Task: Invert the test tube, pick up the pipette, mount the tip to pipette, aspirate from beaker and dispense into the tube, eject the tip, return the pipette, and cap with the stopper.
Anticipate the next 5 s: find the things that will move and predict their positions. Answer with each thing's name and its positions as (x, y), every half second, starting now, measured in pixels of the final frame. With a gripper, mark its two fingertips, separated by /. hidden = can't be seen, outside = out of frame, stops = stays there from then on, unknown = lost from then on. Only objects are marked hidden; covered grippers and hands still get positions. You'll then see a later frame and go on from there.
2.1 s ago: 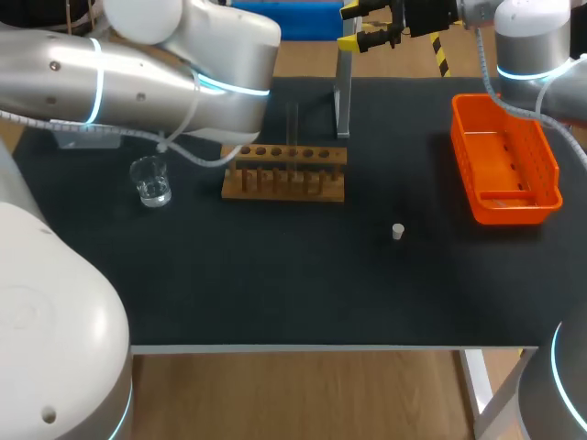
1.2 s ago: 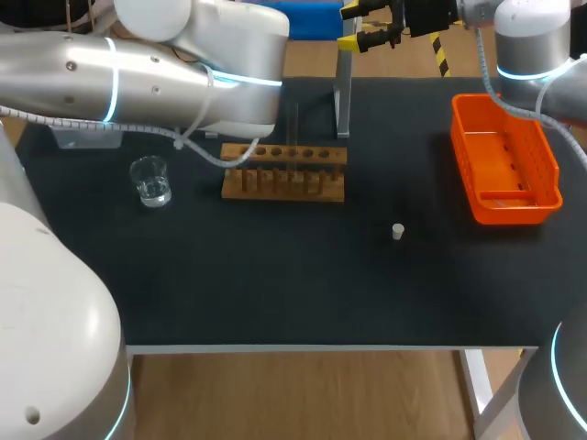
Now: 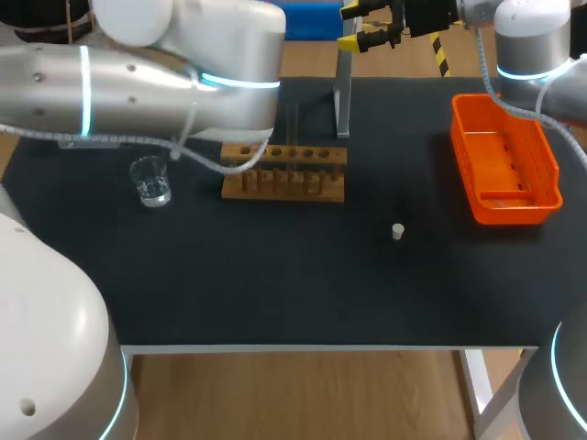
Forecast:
robot's left gripper: (222, 5)/(264, 15) (228, 8)/(265, 30) (233, 43)/(256, 75) (258, 65)/(269, 96) (277, 82)/(281, 109) (279, 86)/(287, 113) (282, 95)/(296, 124) (294, 101)/(306, 130) (298, 104)/(308, 133) (307, 109)/(316, 138) (308, 110)/(317, 139)

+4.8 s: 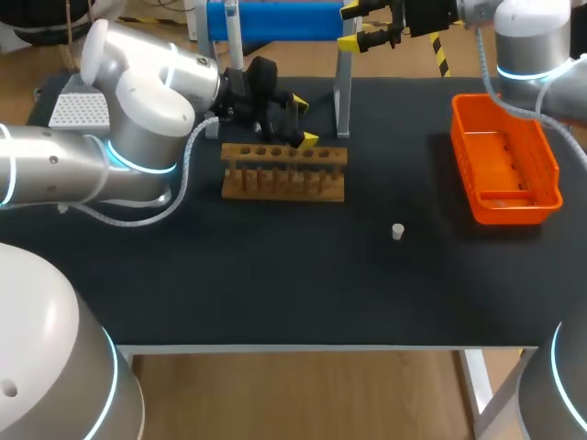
robot's right gripper: (335, 43)/(337, 17) (335, 43)/(337, 17) (335, 43)/(337, 17) (335, 43)/(337, 17) (335, 43)/(337, 17) (341, 46)/(342, 18) (398, 66)/(403, 38) (424, 107)/(435, 76) (422, 115)/(435, 84) (441, 166)/(453, 134) (432, 219)/(445, 185)

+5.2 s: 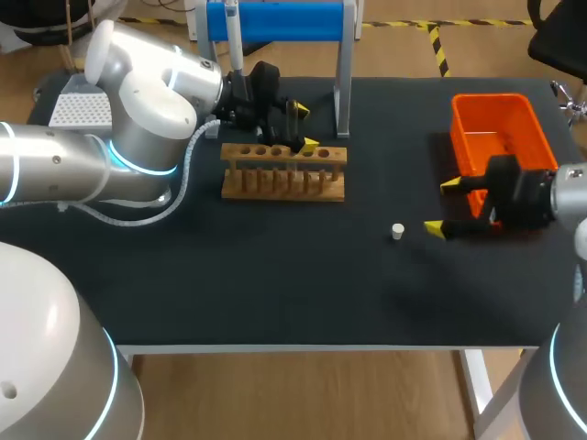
small white stopper: (398, 231) (398, 231) (398, 231) (398, 231) (398, 231) (398, 231) (398, 231) (398, 231) (396, 230) (393, 202) (394, 157)
robot's right gripper: (424, 225)/(438, 192) (406, 235)/(420, 203) (398, 240)/(410, 213) (395, 240)/(403, 221) (390, 238)/(398, 220) (388, 239)/(398, 220) (387, 237)/(397, 220) (387, 237)/(396, 223) (390, 233)/(393, 227) (382, 210)/(386, 204) (385, 148)/(387, 141)

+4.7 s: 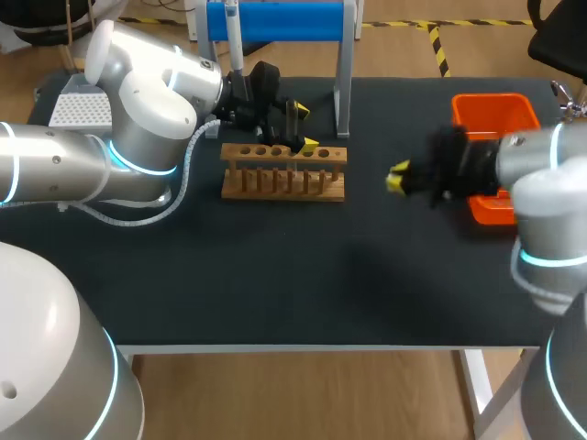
small white stopper: (392, 183) (395, 139) (394, 134) (379, 125) (330, 107) (311, 99) (305, 96) (302, 98) (300, 99) (299, 97) (296, 91)
robot's right gripper: (386, 184)/(389, 177) (389, 139)/(390, 132) (404, 134)/(404, 127) (371, 125)/(370, 117) (323, 109)/(323, 102) (304, 98)/(303, 92) (299, 97)/(298, 90) (295, 99)/(294, 93) (295, 105)/(295, 99) (293, 100)/(293, 94) (291, 90)/(291, 84)

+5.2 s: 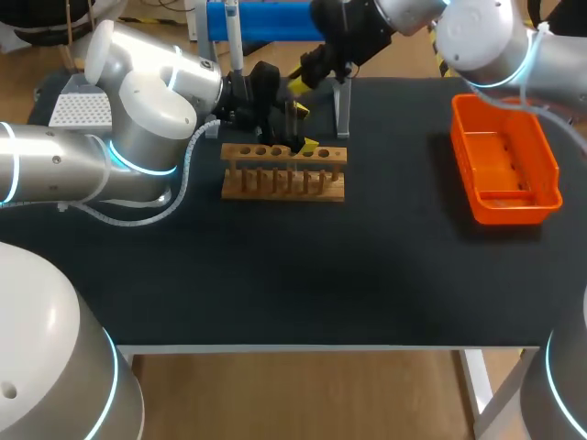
small white stopper: (294, 90) (291, 92) (290, 97) stops
robot's right gripper: (288, 90)/(288, 84) (283, 92)/(282, 86) (282, 98)/(281, 92) (283, 104)/(283, 98) (285, 95)/(285, 89) (286, 96)/(286, 91) (286, 102)/(286, 96) stops

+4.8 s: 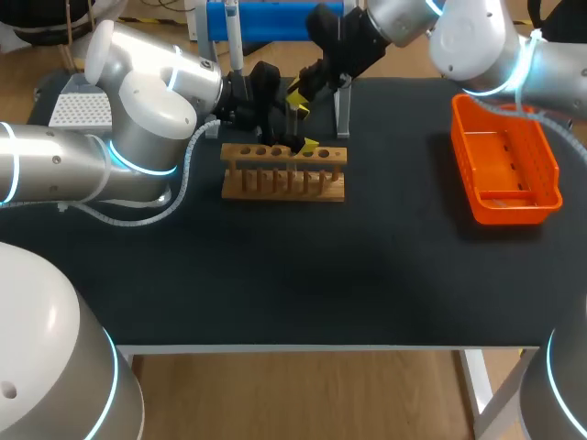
small white stopper: (293, 102) (293, 97) (293, 97) (293, 97) (293, 102) (293, 106) (293, 121) (293, 109) (299, 91) (298, 83) (294, 87)
robot's right gripper: (287, 103)/(287, 98) (286, 97)/(287, 92) (286, 103)/(287, 97) (286, 99)/(287, 93) (286, 104)/(287, 99) (288, 108)/(288, 102) (288, 122)/(289, 117) (289, 111)/(289, 105) (294, 91)/(294, 85) (294, 84)/(294, 79) (289, 90)/(289, 85)

